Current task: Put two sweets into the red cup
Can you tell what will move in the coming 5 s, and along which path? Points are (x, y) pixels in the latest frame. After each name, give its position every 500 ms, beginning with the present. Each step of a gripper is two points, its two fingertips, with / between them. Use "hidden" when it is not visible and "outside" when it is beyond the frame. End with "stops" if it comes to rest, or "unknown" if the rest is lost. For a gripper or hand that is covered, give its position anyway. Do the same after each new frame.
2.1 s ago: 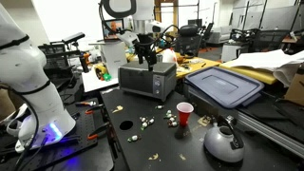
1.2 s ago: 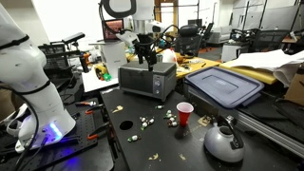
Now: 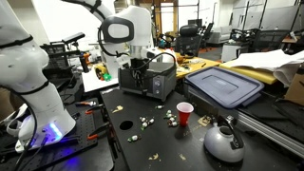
gripper: (145, 94)/(139, 86) (146, 109)/(141, 101) (142, 120)/(138, 110) (140, 117)/(134, 108) (140, 121)/(133, 111) (144, 120)/(140, 110) (148, 124)/(148, 113) (147, 122)/(149, 113) (146, 121)/(147, 112) (147, 118)/(150, 108) (142, 119)/(146, 109)

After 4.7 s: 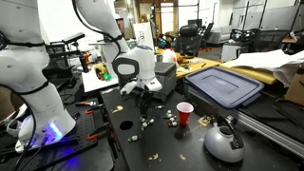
gripper: (146, 118)/(149, 108) (137, 120)/(142, 110) (132, 123)/(137, 112) (135, 123)/(140, 113) (139, 126)/(142, 116) (144, 126)/(147, 117) (146, 124)/(147, 122) (144, 120)/(144, 120) (143, 120)/(144, 117) (135, 117)/(137, 109) (134, 118)/(134, 107)

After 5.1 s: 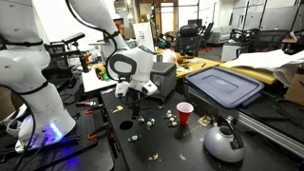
white and green wrapped sweet: (141, 120) (141, 120) (141, 120) (142, 119) (146, 114) (152, 107) (162, 99) (174, 100) (183, 101) (187, 103) (185, 106)
gripper: (134, 119)/(133, 108) (139, 122)/(135, 111) (142, 124)/(138, 114) (142, 123)/(141, 119) (144, 120)/(143, 118) (154, 109)/(153, 107) (163, 100)/(162, 99) (174, 97)/(173, 96) (186, 103)/(185, 102) (189, 104)/(188, 103) (190, 103)/(187, 100)

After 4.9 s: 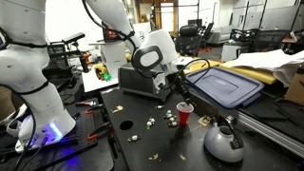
gripper: (189, 103)/(188, 101) (191, 101)/(186, 95) (181, 102)/(175, 94) (165, 105)/(161, 96) (152, 113)/(147, 104) (146, 118)/(138, 110) (144, 121)/(133, 114) (148, 123)/(136, 116) (150, 123)/(138, 116) (151, 122)/(138, 116) (157, 125)/(144, 119)

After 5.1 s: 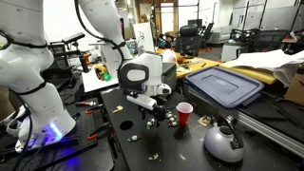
white and green wrapped sweet: (149, 124) (149, 124) (149, 125) (149, 125) (149, 126) (154, 120) (156, 116) (158, 111) (163, 106) (173, 101) (180, 102)
gripper: (158, 126)/(145, 119) (160, 128)/(147, 121) (159, 128)/(149, 123) (155, 125)/(152, 124) (153, 125)/(151, 124) (158, 119)/(156, 118) (160, 115)/(158, 114) (162, 110)/(160, 110) (165, 106)/(163, 106) (177, 98)/(175, 98) (186, 101)/(184, 101)

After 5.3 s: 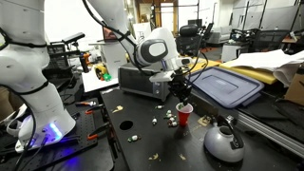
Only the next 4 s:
gripper: (186, 104)/(184, 104) (188, 104)/(181, 103) (191, 96)/(178, 94) (178, 90)/(167, 87) (167, 85)/(157, 81) (163, 77)/(154, 73) (157, 72)/(149, 68) (155, 66)/(147, 62) (154, 65)/(147, 61)

